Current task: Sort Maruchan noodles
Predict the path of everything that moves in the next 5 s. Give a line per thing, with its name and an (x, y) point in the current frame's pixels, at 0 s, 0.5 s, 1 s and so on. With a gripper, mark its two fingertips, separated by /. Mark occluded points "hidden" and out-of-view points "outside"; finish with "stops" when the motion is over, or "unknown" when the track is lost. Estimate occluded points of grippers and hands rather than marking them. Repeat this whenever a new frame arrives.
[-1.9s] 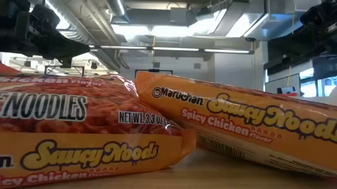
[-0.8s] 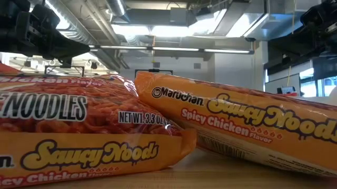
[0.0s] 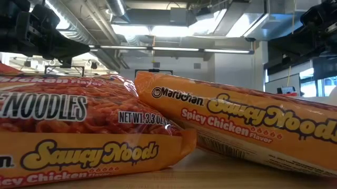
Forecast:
robot's left gripper: (89, 49)/(89, 49) (90, 36)/(90, 35) (94, 24)/(94, 23) (115, 34)/(115, 33) (134, 45)/(134, 45) (141, 50)/(141, 50) (148, 34)/(148, 34) (150, 44)/(151, 44) (151, 67)/(151, 67) (148, 77)/(148, 76) (149, 75)/(149, 74)
robot's right gripper: (270, 43)/(270, 43) (270, 41)/(270, 41) (260, 46)/(260, 46) (245, 58)/(245, 58) (218, 53)/(219, 53) (182, 59)/(187, 62) (183, 70)/(187, 71) (181, 61)/(185, 62) (166, 73)/(169, 73) (165, 91)/(167, 93) (165, 95)/(166, 98)

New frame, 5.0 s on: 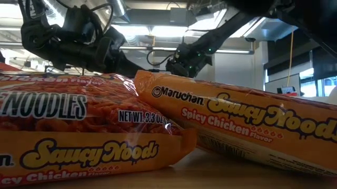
robot's left gripper: (149, 75)/(149, 74) (149, 73)/(149, 73) (149, 73)/(149, 73) (148, 69)/(148, 68) (141, 80)/(143, 80) (139, 86)/(142, 84) (141, 85)/(143, 83) (142, 82)/(144, 81) (141, 85)/(143, 83) stops
robot's right gripper: (165, 95)/(166, 98) (168, 103)/(168, 106) (167, 105)/(167, 105) (164, 86)/(164, 86) (167, 84)/(167, 84) (171, 88)/(173, 91) (170, 102)/(174, 109) (171, 104)/(174, 109) (170, 113)/(172, 117) (176, 113)/(176, 113) (176, 96)/(176, 96)

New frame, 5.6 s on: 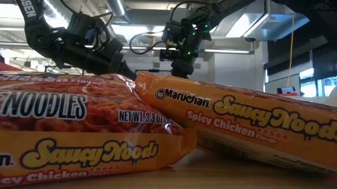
robot's left gripper: (141, 83)/(143, 82) (140, 85)/(142, 84) (140, 86)/(142, 84) (139, 87)/(142, 85) (139, 87)/(142, 85) (139, 87)/(142, 85) (139, 87)/(142, 85) (140, 84)/(143, 82) (144, 87)/(147, 85) (147, 79)/(151, 78) (151, 89)/(153, 82)
robot's right gripper: (171, 93)/(171, 93) (188, 95)/(190, 99) (178, 101)/(183, 107) (174, 106)/(180, 115) (172, 105)/(177, 114) (172, 113)/(174, 117) (174, 108)/(174, 108) (169, 98)/(169, 98) (168, 98)/(168, 98) (168, 98)/(168, 98) (166, 96)/(166, 96)

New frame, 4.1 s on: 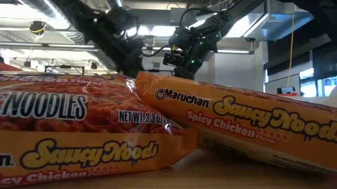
yellow Maruchan ramen packet: hidden hidden hidden hidden hidden hidden (156, 62) (155, 68) (154, 74) hidden hidden
robot's left gripper: (145, 81)/(149, 81) (145, 81)/(150, 79) (152, 93)/(155, 86) (154, 107)/(157, 101) (155, 105)/(156, 103) (152, 95)/(153, 95) (154, 54)/(155, 51) (154, 66)/(154, 63) (152, 77)/(153, 77) (149, 84)/(150, 84) (152, 98)/(153, 100)
robot's right gripper: (168, 98)/(168, 98) (167, 97)/(167, 97) (165, 96)/(165, 96) (165, 96)/(165, 96) (166, 94)/(167, 94) (200, 75)/(199, 76) (211, 84)/(209, 86) (207, 93)/(206, 95) (205, 93)/(204, 94) stops

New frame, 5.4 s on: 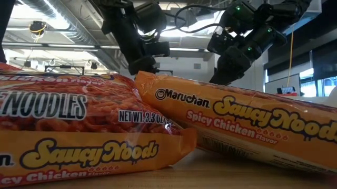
robot's left gripper: (159, 97)/(160, 98) (158, 98)/(160, 99) (157, 89)/(161, 90) (155, 84)/(159, 85) (141, 56)/(144, 54) (112, 50)/(115, 47) (93, 64)/(97, 64) (87, 74)/(95, 72) (85, 79)/(94, 79) (73, 98)/(84, 98) (72, 106)/(83, 104)
robot's right gripper: (204, 92)/(203, 93) (203, 92)/(203, 93) (203, 91)/(203, 93) (203, 91)/(203, 93) (202, 90)/(202, 91) (198, 86)/(198, 87) stops

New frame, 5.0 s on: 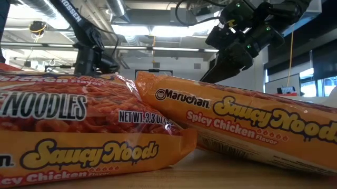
yellow Maruchan ramen packet: hidden hidden hidden hidden hidden hidden (113, 58) (136, 42) (150, 38) (157, 41) (159, 44)
robot's left gripper: (72, 106)/(83, 104) (77, 109)/(86, 105) (78, 115)/(84, 110) (83, 113)/(85, 112) (95, 102)/(95, 102) (98, 74)/(98, 74) (112, 51)/(112, 51) (136, 27)/(136, 27) (151, 36)/(151, 36) (156, 36)/(156, 36) (159, 34)/(159, 34)
robot's right gripper: (199, 85)/(197, 87) (199, 85)/(197, 86) (199, 85)/(197, 86) (199, 85)/(197, 86) (199, 85)/(197, 86) (200, 74)/(199, 76) (182, 48)/(186, 62) (166, 40)/(170, 59) (162, 41)/(167, 57) (163, 37)/(169, 51) (164, 43)/(167, 48)

